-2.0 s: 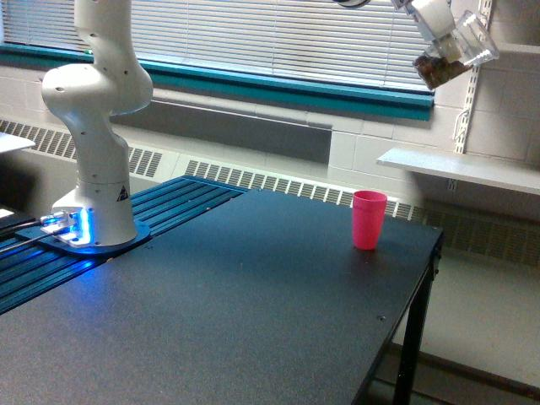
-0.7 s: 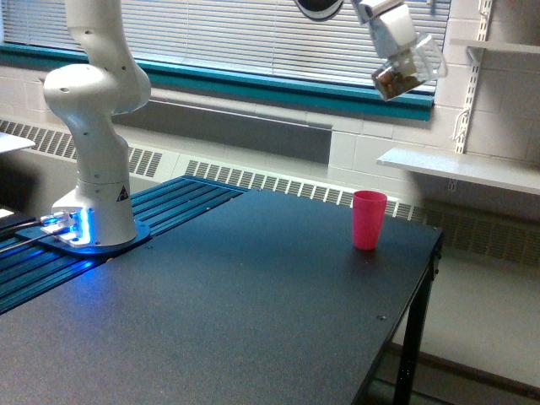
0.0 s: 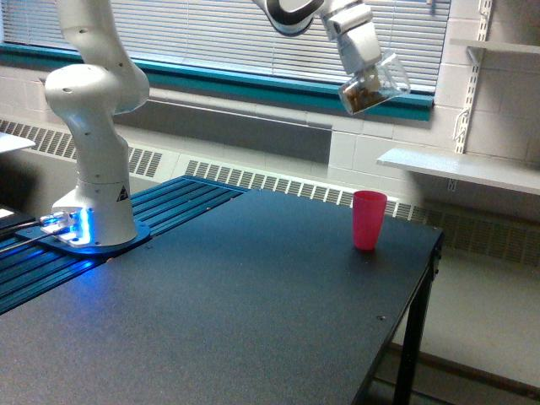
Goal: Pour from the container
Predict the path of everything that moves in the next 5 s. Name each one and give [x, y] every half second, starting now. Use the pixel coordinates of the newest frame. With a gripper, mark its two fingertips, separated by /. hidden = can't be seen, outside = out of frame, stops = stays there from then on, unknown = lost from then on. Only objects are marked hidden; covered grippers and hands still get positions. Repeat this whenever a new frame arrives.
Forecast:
clear plastic cup: [375, 84] [359, 105] [344, 124] [334, 139] [328, 151] [331, 159] [337, 164] [339, 170] [340, 171] stops
brown food pieces: [362, 100] [347, 119] [333, 137] [322, 152] [318, 163] [319, 171] [324, 175] [327, 179] stops
gripper: [372, 90]/[371, 91] [355, 114]/[354, 114] [342, 128]/[342, 128] [331, 145]/[330, 144] [325, 157]/[325, 156] [326, 166]/[325, 165] [335, 168]/[334, 167] [336, 176]/[335, 175] stops

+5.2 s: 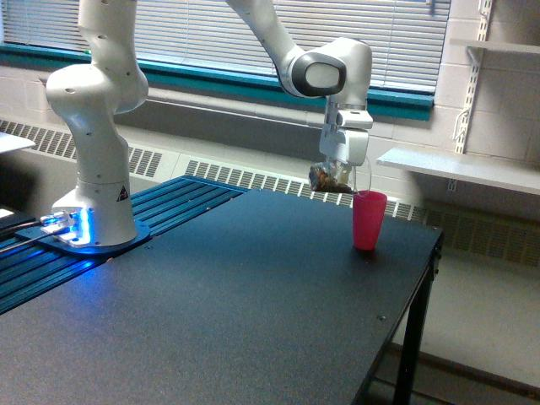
brown food pieces: [328, 183] [332, 182] [334, 182] [335, 182] [336, 182] [338, 182] [339, 183] [341, 184] [346, 183] [355, 186] hidden

